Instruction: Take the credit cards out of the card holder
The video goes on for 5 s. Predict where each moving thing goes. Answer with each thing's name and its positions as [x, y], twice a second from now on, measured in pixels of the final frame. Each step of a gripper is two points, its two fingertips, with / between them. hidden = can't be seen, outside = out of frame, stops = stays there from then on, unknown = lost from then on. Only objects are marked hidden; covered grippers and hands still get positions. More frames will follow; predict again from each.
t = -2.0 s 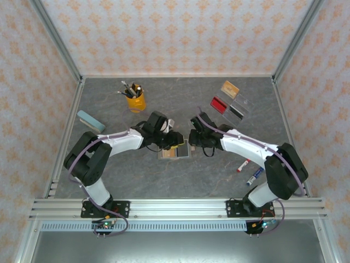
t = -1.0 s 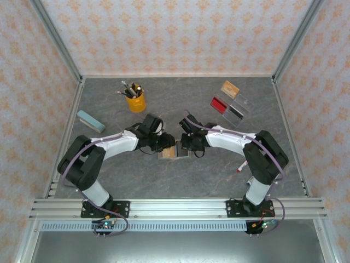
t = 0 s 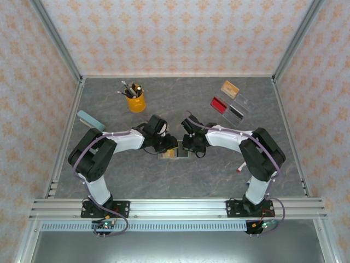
plain black card: [183, 148] [182, 148] [181, 147] [180, 147] [179, 147] [173, 148] [166, 142] [170, 130] [173, 126] [192, 111] [216, 103]
robot's left gripper: [174, 148]/[178, 147] [174, 148]/[178, 146] [175, 148]/[178, 146] [175, 147]/[177, 146] [175, 147]/[175, 147] [169, 148]/[169, 148] [161, 144]/[161, 144] [167, 129]/[167, 129] [167, 128]/[167, 128] [142, 130]/[157, 124] [124, 130]/[144, 126]
robot's right gripper: [187, 148]/[189, 149] [185, 148]/[187, 148] [185, 148]/[186, 148] [184, 147]/[185, 147] [184, 147]/[185, 147] [184, 147]/[185, 147] [181, 137]/[187, 139] [170, 128]/[179, 134] [174, 125]/[176, 127] [190, 114]/[190, 114] [220, 99]/[221, 99]

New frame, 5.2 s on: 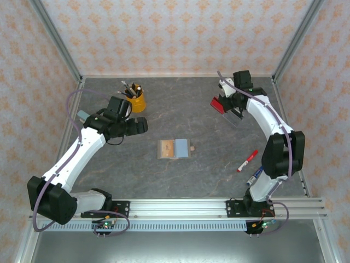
plain black card: [224, 104] [231, 108] [236, 110] [237, 111] [238, 111] [237, 111] [234, 113] [226, 117] stops
clear plastic tray with card stacks: [232, 104] [232, 104] [232, 104] [233, 104] [233, 104] [233, 104] [230, 105] [224, 107] [220, 109] stops
robot's right gripper: [225, 103]/[225, 103] [231, 107]/[231, 107] [237, 106]/[237, 106] [238, 106]/[238, 106] [240, 108]/[240, 108] [239, 110]/[239, 110] [234, 112]/[234, 112] [224, 117]/[225, 116] [218, 118]/[221, 117] [221, 118]/[225, 117] [218, 120]/[221, 119]

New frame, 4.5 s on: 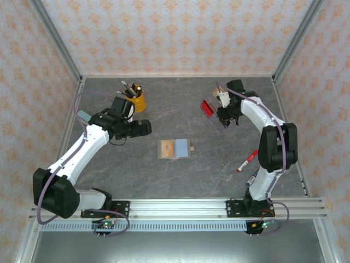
robot's left gripper: [129, 133]/[148, 130] [129, 133]/[148, 130] [129, 133]/[148, 130] [129, 134]/[148, 130] [132, 143]/[150, 136] [142, 144]/[156, 138] [156, 146]/[162, 143] [160, 147]/[162, 146] stops
robot's right gripper: [221, 118]/[225, 117] [217, 121]/[221, 120] [222, 120]/[226, 119] [215, 114]/[220, 115] [181, 135]/[188, 137] [170, 145]/[176, 146] [171, 146]/[173, 147] stops

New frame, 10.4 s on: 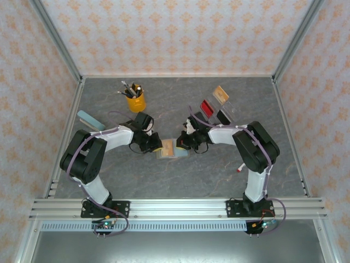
orange card: [167, 147] [167, 147] [167, 147] [167, 147] [168, 147] [168, 147] [167, 147] [170, 147] [173, 148] stops

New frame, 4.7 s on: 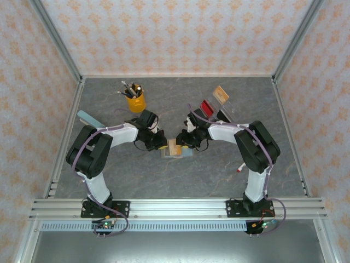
orange card: [175, 147] [175, 147] [184, 143] [197, 126] [212, 106] [227, 85] [225, 89] [222, 93] stops
robot's left gripper: [166, 146]/[167, 146] [166, 146]/[167, 146] [164, 146]/[168, 144] [149, 134]/[163, 129] [125, 135]/[145, 130] [126, 138]/[146, 133] [128, 139]/[147, 134] [129, 139]/[148, 135] [129, 140]/[147, 135] [125, 145]/[143, 139] [124, 146]/[142, 139]
robot's right gripper: [177, 145]/[181, 146] [177, 145]/[178, 145] [186, 140]/[186, 140] [195, 117]/[195, 117] [221, 89]/[221, 89] [228, 85]/[228, 85] [225, 91]/[225, 91] [223, 93]/[225, 92] [222, 93]/[229, 92] [191, 122]/[201, 122] [171, 149]/[184, 149]

